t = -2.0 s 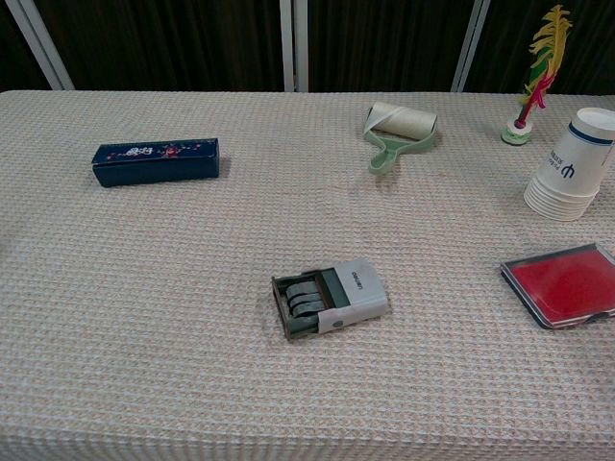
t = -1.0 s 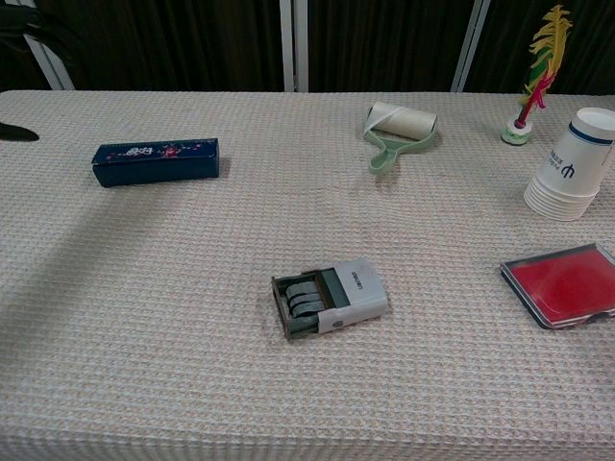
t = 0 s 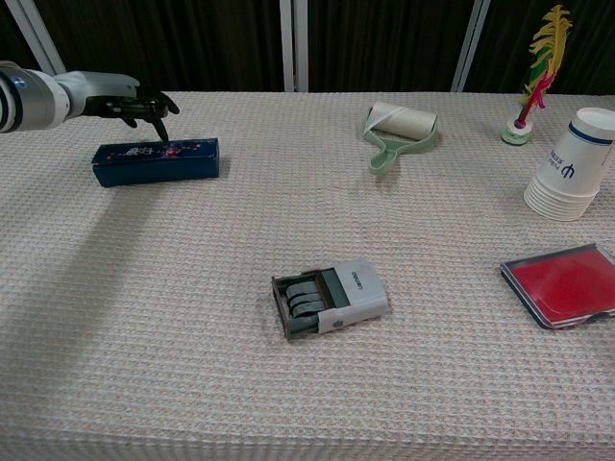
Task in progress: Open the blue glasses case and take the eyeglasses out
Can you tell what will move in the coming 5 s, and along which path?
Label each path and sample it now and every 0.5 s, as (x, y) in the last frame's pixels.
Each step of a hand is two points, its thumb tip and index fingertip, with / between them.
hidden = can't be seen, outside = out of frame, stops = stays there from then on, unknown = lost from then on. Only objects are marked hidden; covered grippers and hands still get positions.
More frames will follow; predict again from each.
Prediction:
blue glasses case: (157, 161) (154, 171) (161, 184) (162, 184) (163, 185) (165, 185) (160, 188) (173, 181) (173, 181) (179, 179) (205, 173)
five-fingered robot hand: (154, 112)/(166, 141) (145, 121)/(160, 152) (149, 149)/(176, 147) (137, 186)/(182, 135) (140, 192)/(182, 157) (146, 185)/(182, 164) (153, 165)/(175, 167) (159, 126)/(186, 107) (110, 159)/(132, 102) (121, 186)/(151, 116) (151, 155)/(175, 99)

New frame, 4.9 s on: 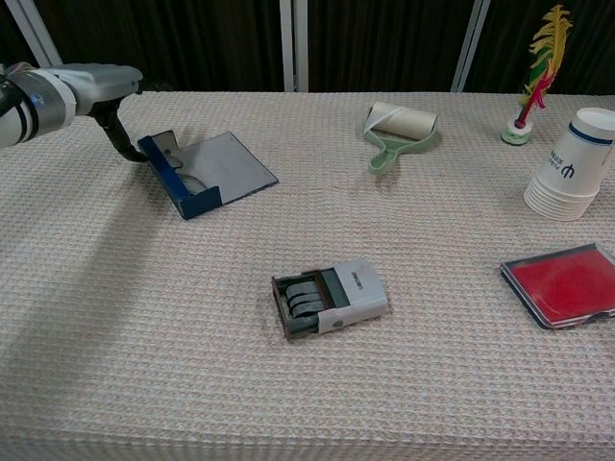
blue glasses case: (205, 173) (205, 173) (205, 173) (201, 177) (161, 182) (147, 182) (144, 187) (140, 195) (136, 201) stops
round wire-frame eyeglasses: (183, 176) (183, 176) (183, 176) (177, 177) (154, 167) (148, 162) (149, 165) (149, 172) (149, 178) stops
five-fingered robot hand: (149, 158)/(173, 89) (159, 145)/(183, 135) (173, 164)/(193, 175) (159, 183)/(170, 195) (102, 163)/(106, 176) (102, 110)/(111, 128) (133, 110)/(141, 135) (152, 121)/(158, 142) (149, 145)/(152, 140) (141, 165)/(148, 157) (142, 165)/(147, 158)

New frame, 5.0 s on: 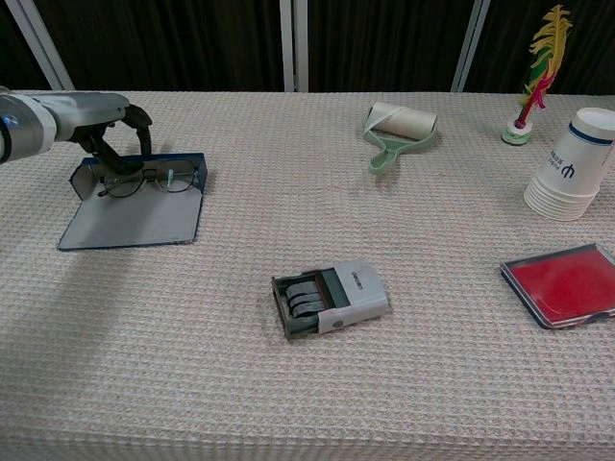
blue glasses case: (136, 201) (126, 198) (140, 178) (154, 174) (163, 175) stops
round wire-frame eyeglasses: (149, 178) (142, 173) (153, 152) (156, 161) (143, 191) (137, 204) (137, 204) (137, 204) (135, 205) (126, 198) (103, 230)
five-fingered robot hand: (142, 165)/(147, 158) (138, 158)/(146, 154) (149, 135)/(161, 127) (160, 135)/(171, 120) (166, 137)/(178, 103) (156, 151)/(171, 118) (133, 187)/(146, 164) (126, 203)/(136, 192) (126, 200)/(135, 206) (121, 191)/(126, 200) (94, 221)/(101, 231)

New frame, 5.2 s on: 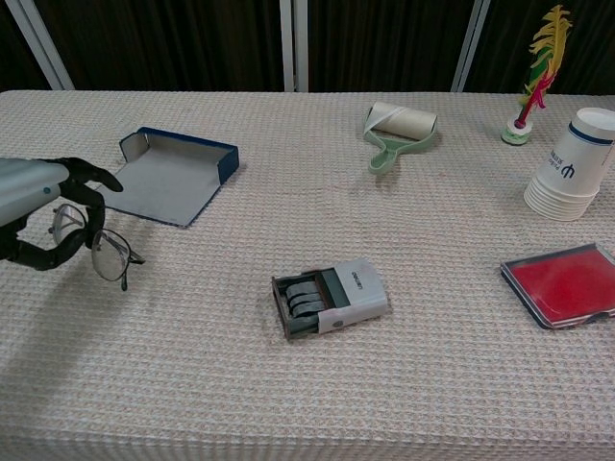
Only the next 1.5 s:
round wire-frame eyeglasses: (93, 243) (160, 276) (172, 285) (172, 285)
five-fingered robot hand: (84, 233)/(91, 244) (146, 257)/(159, 254) (136, 241)/(174, 181) outside

